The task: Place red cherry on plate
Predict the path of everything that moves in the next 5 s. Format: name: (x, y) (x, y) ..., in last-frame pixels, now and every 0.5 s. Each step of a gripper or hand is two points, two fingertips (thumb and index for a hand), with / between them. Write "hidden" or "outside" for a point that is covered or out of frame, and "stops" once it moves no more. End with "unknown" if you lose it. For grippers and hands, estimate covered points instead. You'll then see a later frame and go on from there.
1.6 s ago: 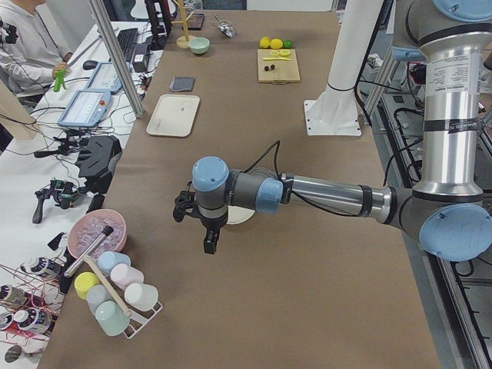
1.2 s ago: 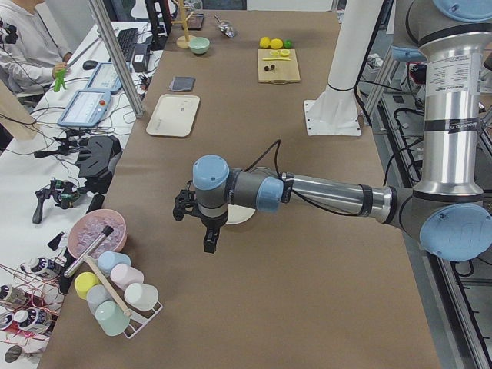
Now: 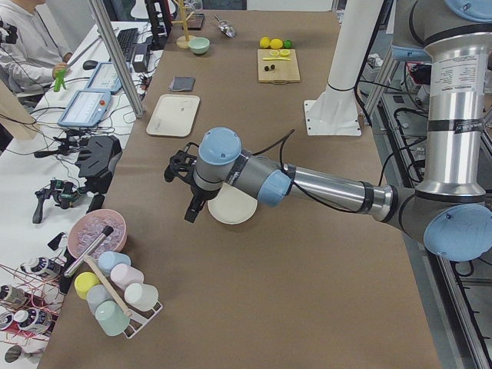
round cream plate: (232, 204) (232, 204) (232, 204) (233, 203) (233, 201) (234, 191) (235, 172) (243, 141) (249, 117) stops
hand on the left: (64, 65)/(67, 69) (63, 64)/(67, 68) (63, 62)/(66, 66) (62, 63)/(65, 67) (62, 65)/(64, 69) (51, 65)/(57, 70) (43, 64)/(51, 70) (54, 59)/(60, 63) (62, 55)/(67, 58) stops
hand on the right: (68, 56)/(65, 62) (68, 56)/(65, 61) (68, 55)/(65, 60) (67, 56)/(65, 60) (67, 56)/(65, 61) (66, 56)/(63, 62) (65, 56)/(63, 61) (65, 53)/(67, 57) (65, 50)/(71, 54) stops
robot's left gripper: (191, 217)/(205, 193) (200, 216)/(212, 193) (210, 223)/(219, 201) (217, 229)/(225, 210) (224, 232)/(229, 217) (227, 223)/(228, 219) (228, 188)/(228, 186) (238, 150)/(238, 149) (246, 131)/(246, 130) (245, 129)/(246, 125) (227, 146)/(229, 128)
robot's right gripper: outside outside (245, 9)/(245, 4) (245, 21)/(244, 14) (245, 21)/(244, 15) (245, 21)/(244, 15) (245, 21)/(244, 15) (246, 21)/(245, 15) (246, 21)/(245, 15) (245, 22)/(245, 16) (249, 31)/(250, 26)

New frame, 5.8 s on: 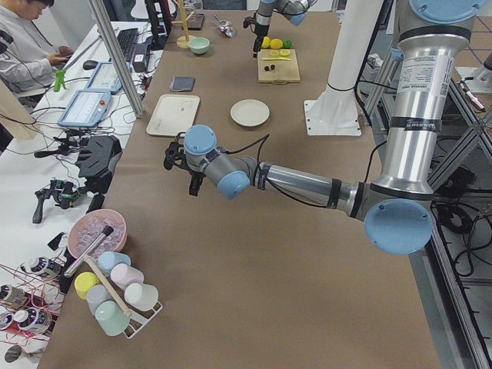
pair of dark red cherries: (270, 68) (270, 68) (270, 68) (268, 67) (267, 66) (262, 76) (257, 91) (253, 103) (251, 108) (250, 113) (250, 115)
robot's left gripper: (196, 191)/(203, 169) (196, 210)/(204, 187) (197, 213)/(205, 189) (197, 213)/(205, 189) (197, 214)/(205, 190) (197, 215)/(205, 191) (199, 217)/(207, 193) (200, 218)/(207, 194) (200, 219)/(208, 195) (217, 250)/(220, 224) (233, 273)/(234, 246)
robot's right gripper: (254, 58)/(257, 52) (261, 68)/(263, 61) (266, 70)/(266, 65) (266, 70)/(266, 66) (263, 67)/(264, 65) (258, 70)/(259, 68) (254, 87)/(255, 84) (246, 106)/(248, 103) (241, 104)/(247, 95) (237, 85)/(242, 76) (230, 63)/(233, 54)

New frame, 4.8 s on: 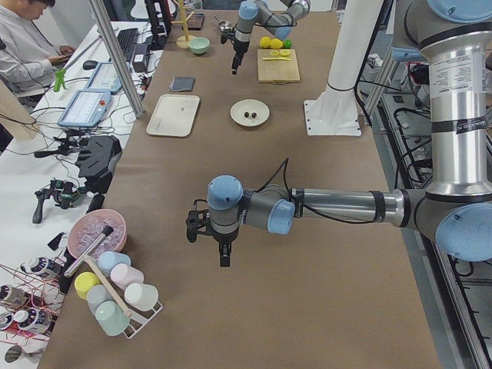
green-handled reacher tool: (71, 66) (71, 66) (71, 66) (71, 66) (71, 66) (66, 57) (60, 44) (66, 38) (72, 33) stops
hand on the left: (62, 56)/(68, 58) (58, 59)/(63, 62) (54, 61)/(58, 67) (52, 65)/(56, 72) (49, 67)/(53, 73) (45, 64)/(48, 69) (39, 59)/(42, 63) (54, 56)/(57, 59) (66, 53)/(70, 56) stops
hand on the right: (65, 49)/(73, 53) (67, 50)/(72, 54) (68, 51)/(72, 56) (68, 51)/(71, 56) (68, 55)/(70, 59) (65, 55)/(68, 60) (61, 53)/(64, 61) (67, 41)/(70, 43) (72, 31)/(75, 29) stops
robot's left gripper: (225, 263)/(226, 237) (235, 273)/(238, 246) (235, 271)/(238, 244) (234, 270)/(237, 243) stops
robot's right gripper: (233, 74)/(237, 66) (227, 45)/(228, 36) (236, 14)/(234, 6) (253, 3)/outside (254, 3)/outside stops

